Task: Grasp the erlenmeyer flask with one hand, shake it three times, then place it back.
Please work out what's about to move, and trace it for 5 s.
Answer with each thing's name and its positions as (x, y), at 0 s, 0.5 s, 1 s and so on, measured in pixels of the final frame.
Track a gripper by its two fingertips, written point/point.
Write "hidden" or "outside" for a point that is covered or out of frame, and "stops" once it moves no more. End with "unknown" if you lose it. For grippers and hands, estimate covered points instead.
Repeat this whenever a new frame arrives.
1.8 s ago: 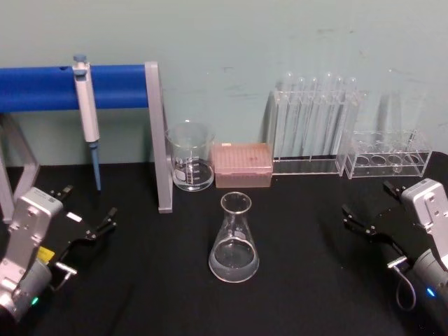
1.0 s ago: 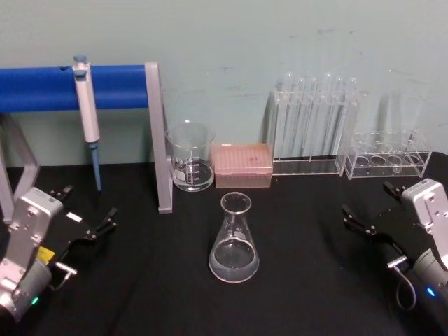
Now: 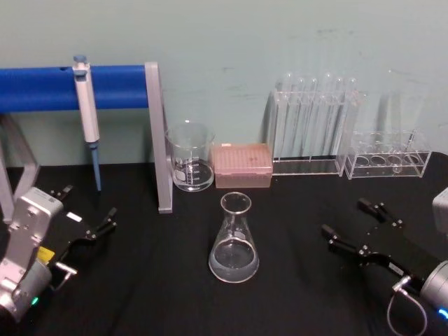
robot's right gripper: (325, 228)/(360, 202) (292, 238)/(322, 206) (266, 242)/(293, 208) (246, 237)/(272, 204) (232, 232)/(256, 200) (220, 229)/(245, 197) (216, 228)/(240, 196) (216, 226)/(240, 195) (216, 226)/(241, 195) (217, 224)/(238, 197) (222, 217)/(233, 203)

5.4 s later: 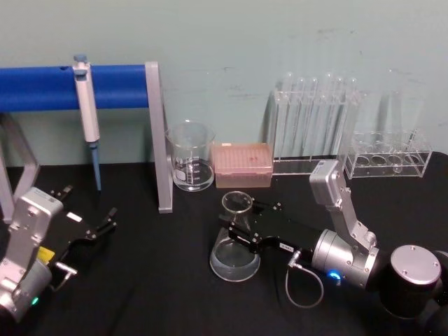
glass erlenmeyer flask: (235, 242) (237, 240) (241, 228) (246, 216) (251, 204) (246, 210) (236, 223) (244, 218) (276, 198) (306, 188) (328, 184)
robot's right gripper: (222, 217)/(233, 203) (223, 216)/(235, 201) (230, 196)/(242, 183) (238, 178)/(252, 166) (242, 176)/(256, 164) (238, 180)/(252, 167) (223, 199)/(235, 184) (232, 191)/(246, 177) (271, 166)/(288, 156) (310, 156)/(328, 149) (323, 154)/(342, 147)

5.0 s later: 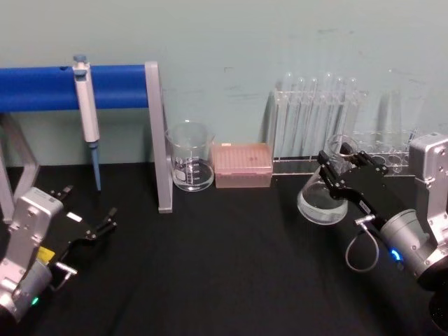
glass erlenmeyer flask: (328, 184) (303, 190) (282, 204) (261, 217) (262, 217) (298, 197) (342, 184) (331, 185) (297, 194) (267, 207) (252, 215)
robot's right gripper: (323, 154)/(342, 147) (296, 161)/(313, 153) (257, 180)/(272, 168) (236, 199)/(250, 184) (244, 190)/(259, 177) (289, 165)/(307, 156) (337, 154)/(356, 148) (327, 154)/(346, 148) (285, 165)/(302, 155) (251, 181)/(267, 169) (237, 190)/(253, 176)

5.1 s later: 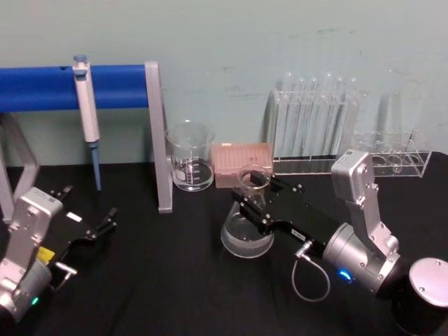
glass erlenmeyer flask: (249, 216) (246, 213) (241, 213) (236, 217) (231, 225) (228, 231) stops
robot's right gripper: (237, 189)/(252, 176) (233, 186)/(248, 173) (227, 186)/(241, 173) (222, 191)/(236, 178) (216, 201)/(230, 188) (214, 208)/(227, 194) (213, 208)/(226, 195) (214, 209)/(227, 195) (213, 212)/(228, 196) (207, 219)/(235, 190) (207, 218)/(235, 189)

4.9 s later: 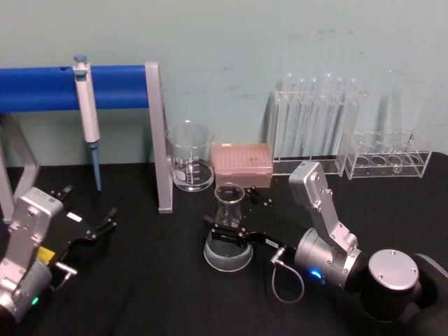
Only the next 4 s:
robot's right gripper: (207, 218)/(235, 189) (208, 218)/(236, 188) (231, 227)/(258, 197) (273, 220)/(304, 194) (289, 196)/(323, 176) (288, 187)/(322, 173) (281, 191)/(316, 178) stops

